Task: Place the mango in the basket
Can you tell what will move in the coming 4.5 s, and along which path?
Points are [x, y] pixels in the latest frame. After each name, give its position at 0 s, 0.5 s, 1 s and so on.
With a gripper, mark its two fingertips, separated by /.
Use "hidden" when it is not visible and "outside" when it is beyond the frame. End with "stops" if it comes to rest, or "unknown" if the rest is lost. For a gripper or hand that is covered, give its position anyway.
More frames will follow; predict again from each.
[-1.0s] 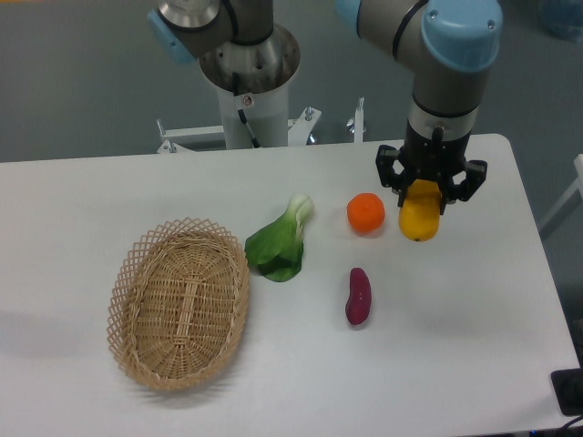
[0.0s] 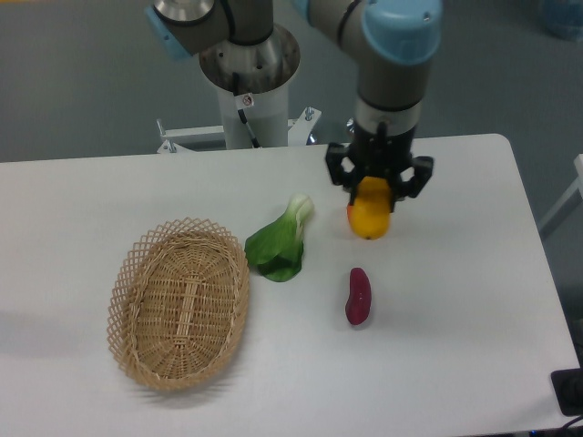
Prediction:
yellow mango: [372, 208] [292, 249] [218, 301] [197, 311] [177, 321] stops
gripper: [395, 204]/[357, 198] [310, 242]/[274, 238] [235, 301]/[199, 297] [204, 319]/[170, 313] [194, 323]/[161, 316] [194, 324]/[161, 317] [204, 324]/[154, 314] [264, 310]/[208, 307] [334, 281]/[277, 274] [368, 244]/[310, 234]

